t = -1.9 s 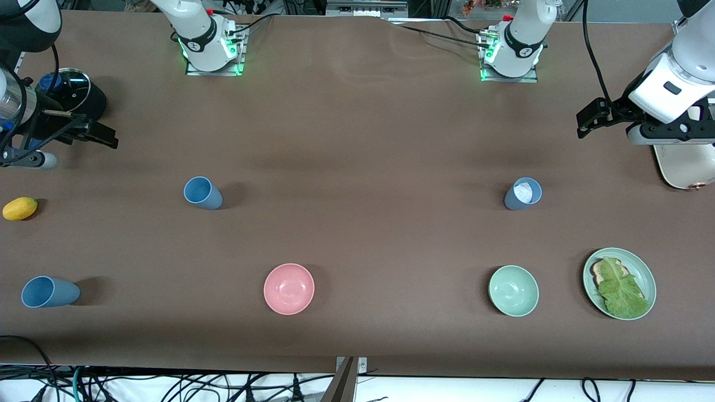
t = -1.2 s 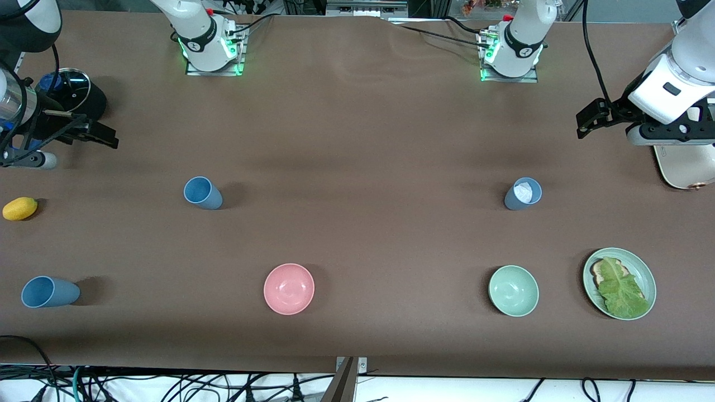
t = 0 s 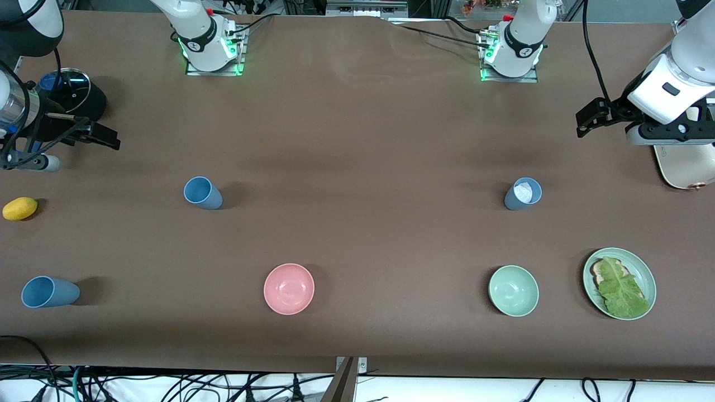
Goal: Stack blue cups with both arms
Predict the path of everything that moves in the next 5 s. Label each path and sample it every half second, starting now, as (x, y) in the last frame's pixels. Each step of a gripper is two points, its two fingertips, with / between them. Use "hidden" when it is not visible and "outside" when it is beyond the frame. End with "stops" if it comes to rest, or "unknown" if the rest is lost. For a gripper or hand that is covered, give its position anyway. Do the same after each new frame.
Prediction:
blue cup: (202, 193) (202, 193) (202, 193) (202, 193) (202, 193) (202, 193) (202, 193) (202, 193) (202, 192) (225, 193) (261, 196)
grey-blue cup with white contents: (523, 194) (523, 194) (523, 194) (523, 194) (523, 194) (523, 194) (522, 194) (521, 191) (500, 189) (465, 187) (429, 185)
robot's left gripper: (580, 132)/(624, 132) (581, 132)/(625, 132) (581, 132)/(625, 132) (581, 133)/(625, 133) (570, 149)/(611, 149) (535, 191)/(569, 195) (523, 184)/(553, 192) (530, 190)/(539, 193) (525, 192)/(527, 192) (450, 179)/(451, 179) (403, 177)/(406, 177)
robot's right gripper: (76, 142)/(117, 146) (76, 142)/(117, 146) (76, 141)/(117, 145) (76, 141)/(117, 145) (88, 147)/(127, 151) (131, 182)/(165, 184) (157, 192)/(188, 193) (166, 191)/(195, 192) (179, 190)/(191, 190) (189, 192)/(191, 192) (212, 199)/(213, 200)

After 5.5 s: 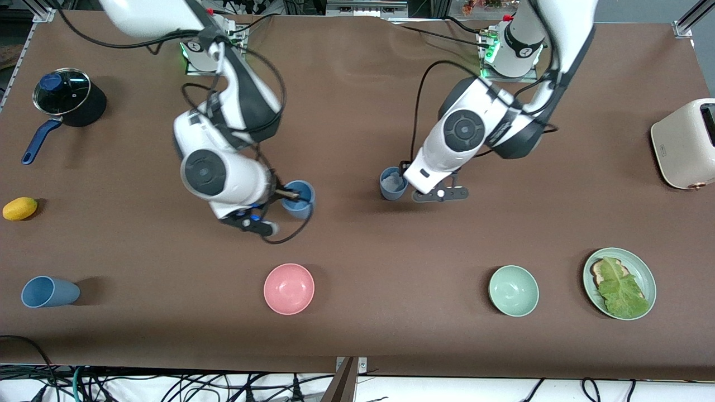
blue cup: (297, 200) (369, 175) (388, 173) (395, 173) stops
robot's left gripper: (410, 173)/(435, 172) (463, 169)/(500, 171) (496, 164)/(535, 167) (540, 151)/(582, 156) (576, 141)/(620, 146) (580, 132)/(624, 136) (581, 133)/(625, 137) (579, 131)/(623, 136) stops
robot's right gripper: (283, 193)/(285, 194) (357, 164)/(359, 165) (379, 161)/(381, 162) (383, 159)/(385, 160) (384, 159)/(386, 160) (380, 161)/(392, 166) (364, 161)/(395, 173) (292, 169)/(327, 177) (232, 192)/(267, 200) (186, 184)/(221, 193) (107, 151)/(144, 156)

